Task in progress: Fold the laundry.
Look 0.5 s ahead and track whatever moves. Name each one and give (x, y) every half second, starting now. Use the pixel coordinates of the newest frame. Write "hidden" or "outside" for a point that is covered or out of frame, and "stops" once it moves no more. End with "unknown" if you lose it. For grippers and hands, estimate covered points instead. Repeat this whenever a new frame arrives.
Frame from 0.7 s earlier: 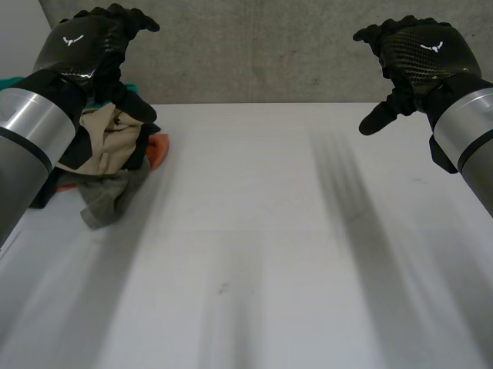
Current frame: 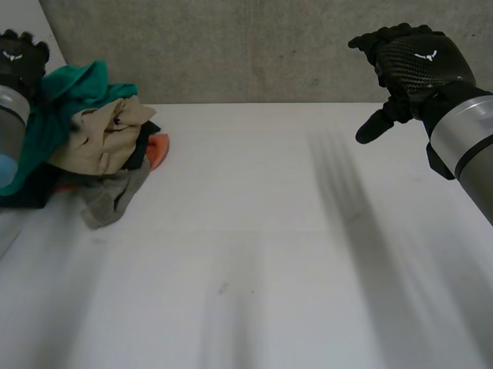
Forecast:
green garment: (51, 121) (85, 60)
robot's left hand: (23, 68) (25, 22)

